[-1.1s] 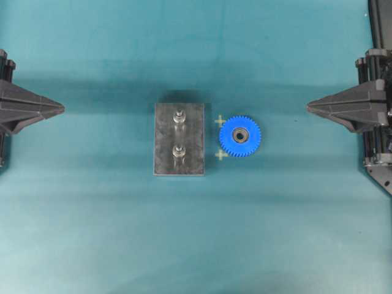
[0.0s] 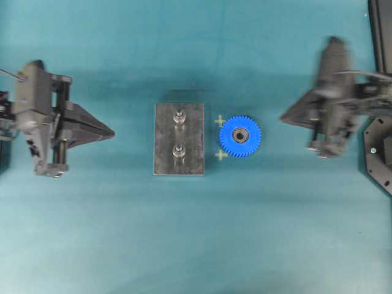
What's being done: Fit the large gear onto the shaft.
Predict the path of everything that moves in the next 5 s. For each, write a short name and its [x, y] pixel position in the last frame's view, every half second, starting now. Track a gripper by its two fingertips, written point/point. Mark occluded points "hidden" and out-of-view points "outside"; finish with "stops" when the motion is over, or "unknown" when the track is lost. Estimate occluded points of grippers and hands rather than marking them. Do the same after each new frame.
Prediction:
large blue gear: [240, 136] [240, 136] [240, 136] [240, 136] [240, 136] [240, 136] [231, 130] [210, 117] [187, 112] [180, 110] [179, 109]
left gripper: [115, 133]/[115, 135] [123, 135]/[123, 137] [127, 136]/[127, 138] [127, 136]/[127, 138] [128, 136]/[128, 138] [129, 136]/[129, 138] [131, 136]/[131, 138] [132, 135]/[132, 137] [131, 137]/[131, 139] stops
right gripper: [280, 117]/[280, 119] [260, 116]/[258, 129] [246, 116]/[242, 134] [245, 116]/[241, 135] [245, 117]/[241, 135] [244, 118]/[240, 135] [236, 112]/[231, 129] [215, 99]/[210, 115] [192, 93]/[187, 110] [185, 91]/[181, 108] [184, 91]/[179, 108]

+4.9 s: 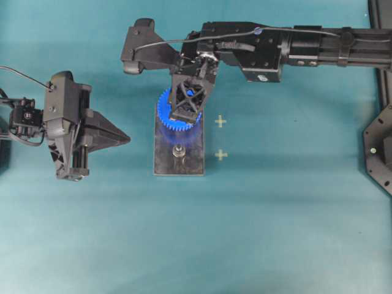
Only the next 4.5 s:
right gripper: [184, 91]/[179, 107] [183, 92]/[179, 109] [184, 96]/[179, 112] [181, 93]/[176, 111] [180, 93]/[175, 111] [189, 98]/[185, 119] [201, 101]/[196, 124] [220, 97]/[216, 119] [238, 93]/[235, 113] [250, 90]/[246, 110]

